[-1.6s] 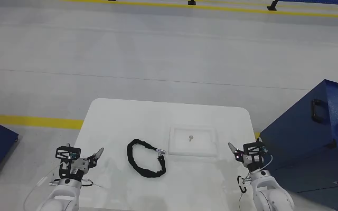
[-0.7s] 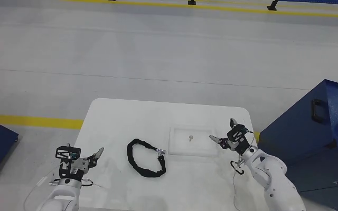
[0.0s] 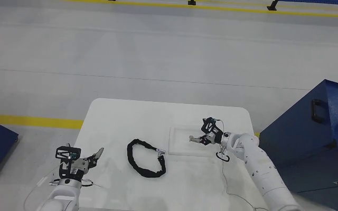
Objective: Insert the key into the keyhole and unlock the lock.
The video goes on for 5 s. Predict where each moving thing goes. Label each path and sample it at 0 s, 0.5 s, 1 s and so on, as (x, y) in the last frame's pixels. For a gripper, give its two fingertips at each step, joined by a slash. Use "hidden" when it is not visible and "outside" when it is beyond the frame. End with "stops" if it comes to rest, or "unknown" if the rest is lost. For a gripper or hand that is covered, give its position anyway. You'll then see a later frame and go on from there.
small silver key: (191, 138) (191, 138) (191, 138) (191, 138) (192, 137) (193, 136) (194, 137) (196, 137) (207, 132) (219, 135) (229, 139)
robot's right gripper: (191, 141)/(203, 120) (186, 144)/(193, 129) (186, 143)/(191, 133) (188, 139)/(188, 138) (188, 137)/(188, 137) (192, 136)/(192, 136) (190, 133)/(190, 133) (193, 141)/(193, 141) (206, 129)/(206, 128) (224, 133)/(224, 133) (225, 136)/(225, 136)

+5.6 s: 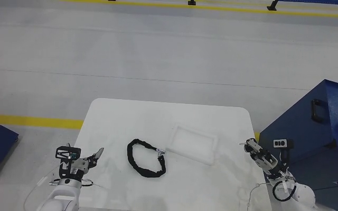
robot's left gripper: (69, 144)/(104, 149) (86, 139)/(117, 150) (124, 136)/(145, 158) (134, 132)/(150, 158) (149, 132)/(151, 160) (152, 133)/(150, 161) (154, 133)/(149, 159) (154, 143)/(152, 152) (153, 146)/(152, 151) (154, 144)/(153, 151) (153, 148)/(153, 149)

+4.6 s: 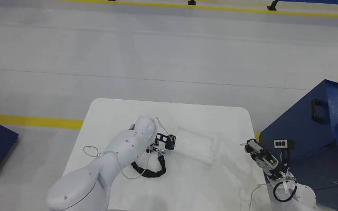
black sleeved chain lock: (146, 158) (147, 156) (147, 153) (148, 151) (147, 153) (146, 156) (145, 158) stops
robot's left gripper: (154, 144)/(152, 151) (152, 148)/(152, 149) (156, 142)/(156, 142) (157, 133)/(157, 134) (155, 136)/(155, 137) (155, 143)/(155, 143) (154, 144)/(154, 144) (153, 146)/(153, 147) (151, 145)/(151, 146) (149, 145)/(149, 146) (149, 133)/(149, 155)

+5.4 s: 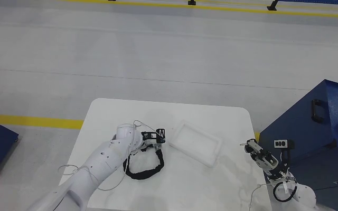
black sleeved chain lock: (144, 160) (144, 160) (144, 158) (145, 151) (146, 148) (152, 149) (156, 151) (157, 156) (159, 158) (162, 155) (162, 152)
robot's left gripper: (149, 135)/(149, 149) (149, 140)/(149, 145) (149, 144)/(149, 145) (154, 134)/(154, 134) (153, 131)/(153, 132) (158, 137)/(158, 138) (160, 143)/(161, 144) (161, 147)/(161, 148) (162, 148)/(162, 149) (163, 142)/(163, 142) (162, 140)/(162, 141)

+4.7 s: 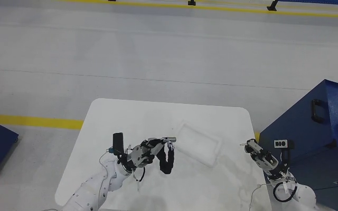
small silver key: (245, 144) (245, 144) (245, 144) (245, 144) (245, 144) (245, 144) (245, 144) (245, 144) (245, 144) (245, 144) (236, 145)
black sleeved chain lock: (163, 153) (162, 152) (162, 151) (164, 153) (166, 153) (165, 153) (167, 154) (170, 155) (173, 154) (174, 155) (180, 158)
robot's left gripper: (162, 141)/(163, 141) (162, 140)/(162, 141) (159, 136)/(160, 136) (160, 135)/(160, 136) (162, 137)/(162, 137) (161, 137)/(161, 137) (164, 139)/(163, 139) (167, 140)/(167, 140) (171, 140)/(171, 140) (171, 140)/(171, 140) (179, 149)/(179, 149)
robot's right gripper: (248, 140)/(248, 140) (248, 140)/(248, 140) (248, 140)/(248, 140) (248, 140)/(248, 140) (248, 140)/(248, 140) (248, 140)/(248, 140) (248, 140)/(248, 140) (248, 140)/(248, 140) (248, 140)/(248, 140) (248, 140)/(248, 140) (237, 140)/(236, 140)

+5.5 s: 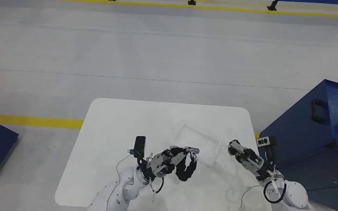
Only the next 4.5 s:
black sleeved chain lock: (185, 161) (187, 164) (194, 169) (190, 170) (189, 170) (189, 168) (192, 168) (194, 169) (194, 172) (197, 174)
robot's left gripper: (185, 151)/(185, 151) (188, 151)/(188, 152) (198, 160)/(198, 161) (193, 165)/(193, 166) (190, 162)/(191, 163) (190, 165)/(190, 166) (196, 164)/(196, 165) (196, 166)/(197, 167) (197, 171)/(197, 172) (199, 173)/(199, 174)

